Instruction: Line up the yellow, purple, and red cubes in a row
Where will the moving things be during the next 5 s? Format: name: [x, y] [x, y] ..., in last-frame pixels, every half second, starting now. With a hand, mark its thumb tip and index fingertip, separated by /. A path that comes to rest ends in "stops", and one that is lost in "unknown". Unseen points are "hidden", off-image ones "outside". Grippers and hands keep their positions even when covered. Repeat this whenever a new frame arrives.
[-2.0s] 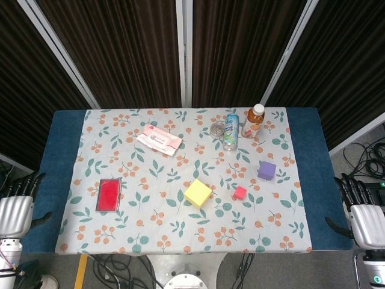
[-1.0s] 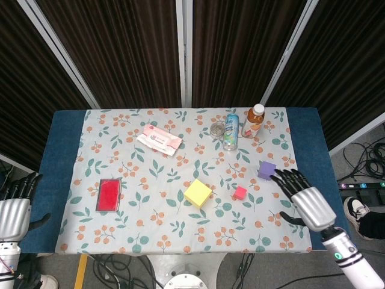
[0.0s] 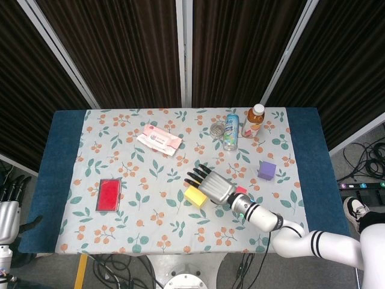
yellow cube: [197, 193] [197, 193] [195, 183] [194, 177] stops
left robot hand: [42, 216]/[31, 177] [42, 217]/[30, 178] [42, 217]/[30, 178] [42, 217]/[30, 178] [42, 217]/[31, 179] [44, 217]/[33, 178] [45, 217]/[34, 178] [45, 217]/[34, 178] [46, 217]/[35, 178] [49, 216]/[39, 178] [49, 217]/[40, 178]
right robot hand: [211, 200]/[185, 179] [204, 200]/[186, 184] [202, 192]/[188, 171] [201, 189]/[189, 163] [208, 189]/[194, 156] [214, 194]/[204, 162] [212, 201]/[205, 170] [207, 205]/[200, 173] [245, 184]/[239, 150] [269, 184]/[266, 156] [272, 181]/[270, 158]

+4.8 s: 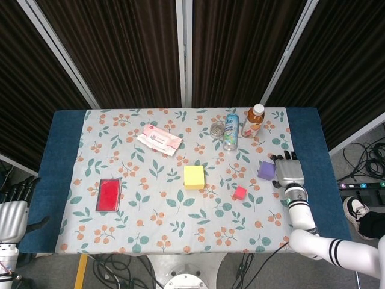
purple cube: [266, 170] [267, 170] [259, 170] [235, 171] [218, 175] [215, 176] [212, 176] stops
right robot hand: [273, 182]/[271, 157] [270, 180]/[270, 158] [261, 179]/[260, 159] [239, 179]/[234, 160] [222, 183]/[215, 164] [219, 183]/[212, 165] [217, 184]/[209, 165] [216, 183]/[208, 165] [216, 182]/[209, 163] [217, 184]/[210, 165] [217, 186]/[210, 166]

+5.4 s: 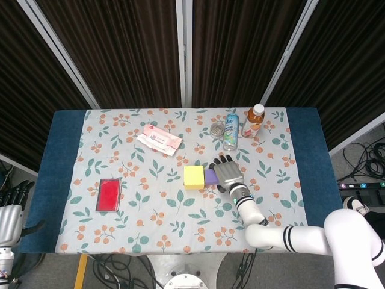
red cube: hidden [239, 193] [239, 193] [239, 193] [239, 193] [241, 193] [238, 179] [225, 175] stops
right robot hand: [217, 186]/[210, 167] [228, 186]/[220, 166] [243, 192]/[232, 175] [248, 196]/[236, 181] [245, 197]/[232, 182] [247, 197]/[235, 183] [242, 184]/[235, 170] [229, 179]/[224, 166] [227, 179]/[222, 165] [227, 180]/[221, 165] [233, 181]/[228, 162]

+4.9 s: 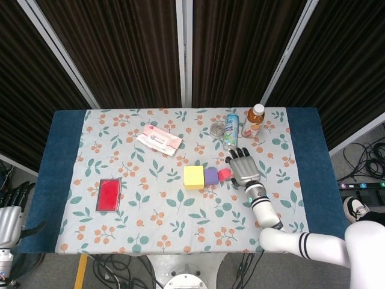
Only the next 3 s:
right robot hand: [232, 179]/[226, 161] [239, 188]/[233, 169] [235, 191]/[229, 172] [234, 193]/[228, 173] [233, 194]/[227, 173] stops

